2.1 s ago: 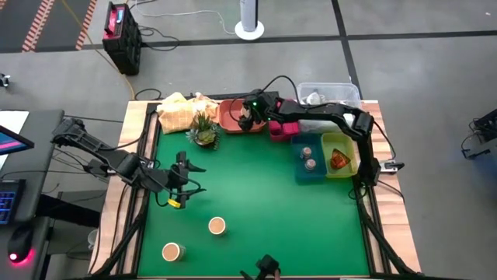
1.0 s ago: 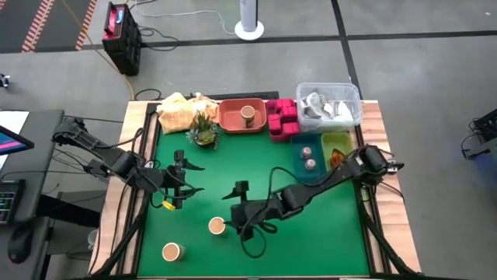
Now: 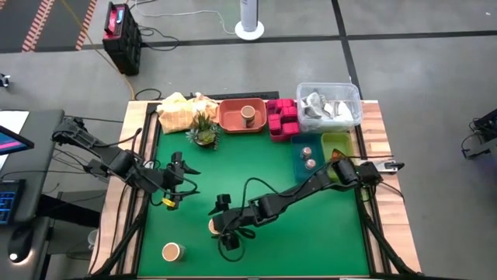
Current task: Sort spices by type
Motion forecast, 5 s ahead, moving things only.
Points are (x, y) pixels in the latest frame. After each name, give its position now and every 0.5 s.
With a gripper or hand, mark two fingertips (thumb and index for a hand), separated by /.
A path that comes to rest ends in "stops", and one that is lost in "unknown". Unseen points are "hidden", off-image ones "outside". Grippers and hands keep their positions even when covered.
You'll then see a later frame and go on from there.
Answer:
brown paper cup: (217, 226) (219, 222) hidden hidden (227, 117) (228, 117) stops
robot's left gripper: (201, 175)/(200, 192) (200, 173)/(200, 190) (205, 169)/(205, 185) (204, 167)/(205, 182) (202, 166)/(203, 181) (202, 166)/(203, 181) (201, 166)/(203, 181) (196, 181)/(192, 197) (186, 217)/(175, 233) (185, 243)/(174, 260) (182, 248)/(171, 267)
robot's right gripper: (211, 237)/(208, 214) (213, 230)/(211, 214) (223, 195)/(223, 179) (222, 144)/(225, 130) (218, 118)/(223, 105) (224, 113)/(230, 100) (225, 115)/(232, 101) (225, 121)/(231, 105) (231, 155)/(235, 141) (233, 168)/(238, 153) (234, 168)/(239, 154)

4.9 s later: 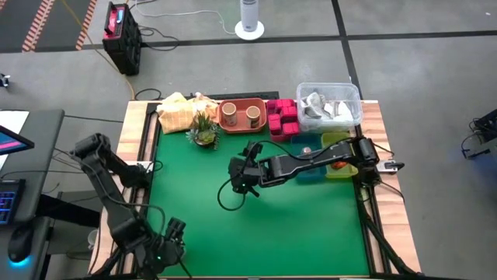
brown paper cup: (173, 252) (173, 252) hidden hidden hidden hidden (232, 109) (238, 101) (242, 98) (240, 105) (238, 110)
robot's left gripper: (183, 247)/(172, 264) (183, 246)/(170, 268) (180, 240)/(170, 260) (188, 233)/(181, 248) (210, 189)/(205, 203) (229, 150)/(228, 164) (231, 110)/(233, 124) (237, 92)/(241, 105) (240, 90)/(243, 103) (239, 98)/(240, 111) (238, 95)/(240, 110)
robot's right gripper: (233, 168)/(239, 154) (234, 169)/(239, 154) (236, 169)/(241, 154) (244, 168)/(249, 154) (265, 163)/(271, 149) (275, 145)/(284, 133) (276, 146)/(285, 134) (273, 145)/(282, 133) (273, 148)/(282, 135) (273, 152)/(281, 139) (273, 152)/(281, 139)

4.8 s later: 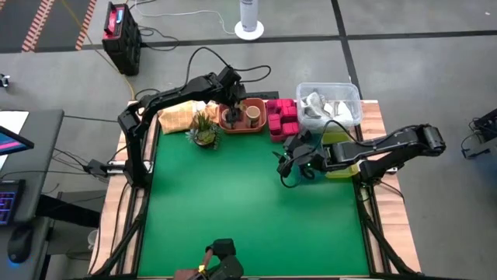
hand on the left: (207, 274)/(210, 250) (207, 278)/(207, 268) outside outside outside outside outside outside (31, 262)/(22, 253) (35, 257)/(35, 238) (32, 257)/(37, 235)
robot's left gripper: (238, 97)/(241, 111) (240, 96)/(242, 110) (229, 123)/(231, 136) (215, 156)/(215, 168) (206, 157)/(208, 170) (202, 163)/(202, 174) (200, 166)/(200, 176) stops
robot's right gripper: (273, 152)/(281, 139) (277, 152)/(285, 141) (295, 148)/(302, 137) (309, 145)/(314, 134) (316, 149)/(321, 138) (320, 145)/(325, 134) stops

